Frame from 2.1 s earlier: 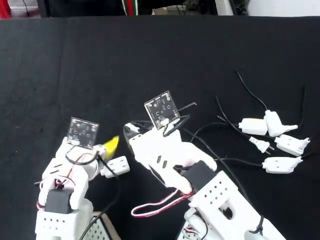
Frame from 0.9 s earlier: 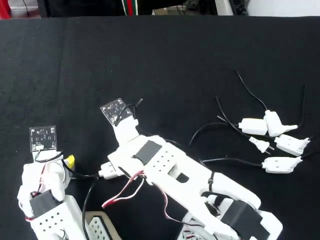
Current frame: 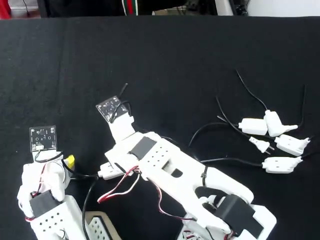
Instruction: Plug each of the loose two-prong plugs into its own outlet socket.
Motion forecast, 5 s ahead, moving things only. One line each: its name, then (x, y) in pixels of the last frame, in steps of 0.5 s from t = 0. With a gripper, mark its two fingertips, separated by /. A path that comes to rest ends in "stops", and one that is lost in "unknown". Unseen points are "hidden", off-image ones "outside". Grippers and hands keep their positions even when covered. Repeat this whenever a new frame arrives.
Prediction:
white outlet socket with black cord: (113, 169) (115, 167) hidden hidden hidden hidden hidden hidden (125, 140) (122, 142) (117, 147)
white two-prong plug with black cord: hidden hidden hidden hidden hidden hidden hidden hidden (162, 100) (147, 109) (123, 126)
left gripper: (73, 155)/(51, 157) (73, 155)/(51, 157) (93, 170)/(75, 164) (113, 185)/(100, 171) (129, 193)/(120, 173) (131, 174)/(122, 160) (133, 156)/(125, 148) (133, 150)/(123, 143) (132, 148)/(119, 140) (127, 147)/(114, 140) (120, 147)/(107, 142)
right gripper: (119, 157)/(126, 149) (122, 155)/(130, 148) (154, 140)/(162, 135) (185, 125)/(194, 122) (210, 113)/(220, 112) (210, 113)/(220, 112) (210, 113)/(220, 112) (191, 110)/(200, 107) (167, 106)/(176, 101) (143, 114)/(152, 108) (118, 131)/(127, 124)

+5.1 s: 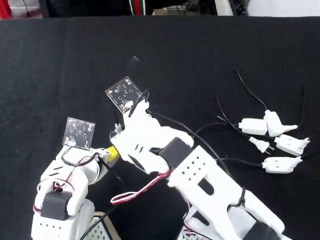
white outlet socket with black cord: (117, 148) (117, 147) (124, 140) stops
white two-prong plug with black cord: (118, 129) (119, 129) (133, 128) (134, 130) (133, 131) (130, 131) (128, 131) (128, 130) stops
left gripper: (118, 148)/(106, 142) (118, 146)/(106, 142) (91, 148)/(66, 150) (83, 152)/(60, 153) stops
right gripper: (114, 134)/(122, 127) (114, 134)/(123, 127) (128, 132)/(137, 126) (128, 134)/(137, 128) (128, 135)/(137, 129) (125, 135)/(134, 129) (124, 135)/(132, 128) (124, 134)/(132, 127) stops

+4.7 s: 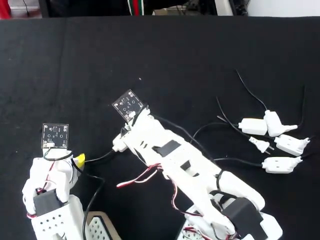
white outlet socket with black cord: (124, 139) (124, 139) (125, 142) (126, 144) (131, 145) (178, 128) (243, 132) (258, 134) hidden hidden (259, 134)
white two-prong plug with black cord: (128, 128) (127, 127) (129, 130) (131, 134) hidden hidden hidden hidden hidden hidden (271, 129)
white outlet socket with black cord: (254, 127) (254, 127) (254, 127) (254, 127) (254, 127) (254, 127) hidden (281, 121) stops
white outlet socket with inserted plug: (277, 125) (277, 125) (277, 125) (277, 125) (277, 125) (277, 125) (292, 118) (298, 115) stops
white two-prong plug with black cord: (261, 145) (261, 145) (261, 145) (261, 145) (261, 145) (261, 145) hidden hidden hidden hidden (279, 145)
left gripper: (83, 154)/(60, 154) (83, 154)/(60, 154) (83, 154)/(60, 154) (83, 154)/(60, 154) (83, 154)/(60, 154) (83, 154)/(60, 154) (83, 154)/(60, 154) (83, 154)/(60, 154) (83, 154)/(60, 154) (80, 153)/(64, 153) (75, 153)/(69, 152)
right gripper: (123, 132)/(132, 125) (123, 131)/(131, 125) (124, 134)/(133, 127) (127, 138)/(135, 131) (133, 139)/(142, 132) (185, 126)/(194, 122) (250, 129)/(260, 127) (263, 129)/(275, 128) (250, 137)/(261, 135) (228, 146)/(237, 144) (210, 152)/(216, 150)

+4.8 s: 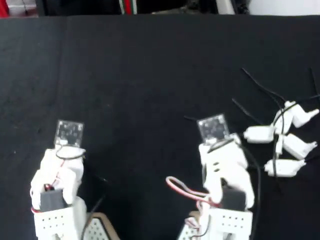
left gripper: (75, 151)/(69, 151) (75, 155)/(70, 154) (76, 158)/(71, 157) (76, 159)/(71, 158) stops
right gripper: (211, 151)/(217, 149) (209, 153)/(215, 152) (207, 156)/(213, 154) stops

